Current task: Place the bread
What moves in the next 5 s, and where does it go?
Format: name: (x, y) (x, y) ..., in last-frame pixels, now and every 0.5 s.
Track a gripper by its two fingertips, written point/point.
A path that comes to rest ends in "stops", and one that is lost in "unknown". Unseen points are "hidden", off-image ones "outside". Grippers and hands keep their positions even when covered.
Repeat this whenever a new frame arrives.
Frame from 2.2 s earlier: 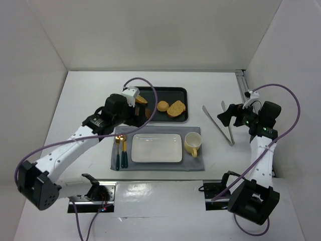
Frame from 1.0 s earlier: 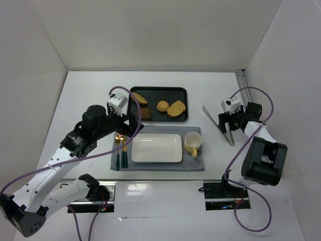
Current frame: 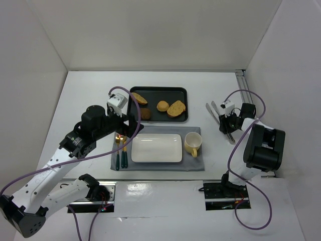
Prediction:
metal tongs: (221, 123) (218, 117) (211, 104) (189, 108) (183, 110) (182, 108) (181, 108) (180, 118) (179, 138) (178, 137) (175, 123)
round golden bun: (162, 106) (162, 106) (162, 106) (162, 106) (162, 106) (162, 106) (162, 104) (160, 116) (157, 141) (158, 147) (157, 147)
robot's left gripper: (130, 118)/(143, 126) (130, 117)/(143, 125) (129, 117)/(143, 125) (128, 118)/(142, 125) (128, 117)/(142, 125) (128, 117)/(142, 125) (128, 117)/(142, 124) (127, 117)/(142, 124) (124, 116)/(139, 122) (123, 116)/(139, 122) (122, 115)/(138, 121)
robot's right gripper: (220, 129)/(226, 126) (221, 125)/(224, 123) (212, 110)/(218, 106) (191, 114)/(195, 108) (186, 115)/(190, 109) (184, 114)/(189, 108) (183, 112)/(186, 109) (185, 117)/(187, 111) (185, 143)/(185, 136) (184, 146)/(184, 135) (179, 129)/(181, 118)

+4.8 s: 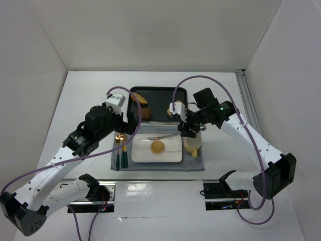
metal tongs: (177, 130) (172, 116) (167, 115) (165, 115) (166, 112) (170, 125) (175, 141) (175, 144) (176, 146) (179, 148) (187, 125)
dark brown croissant: (143, 114) (143, 114) (143, 114) (143, 113) (144, 112) (146, 124) (147, 145) (146, 149) (146, 151) stops
robot's left gripper: (123, 116)/(139, 122) (118, 114)/(134, 119) stops
robot's right gripper: (181, 136)/(182, 124) (175, 122)/(177, 112) (172, 122)/(174, 112) (169, 120)/(171, 113) (170, 116)/(171, 112) (179, 122)/(179, 117) (180, 144)/(180, 139) (180, 149)/(180, 140) (182, 152)/(182, 142) (185, 153)/(184, 143) (190, 134)/(193, 125)

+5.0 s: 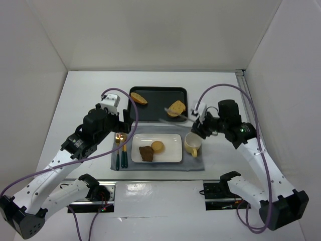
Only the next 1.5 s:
metal tongs: (188, 124) (211, 116) (220, 117) (220, 118)
robot's right gripper: (191, 130)/(195, 122) (217, 115)/(225, 112) (216, 125)/(227, 122) (222, 121)/(237, 117)

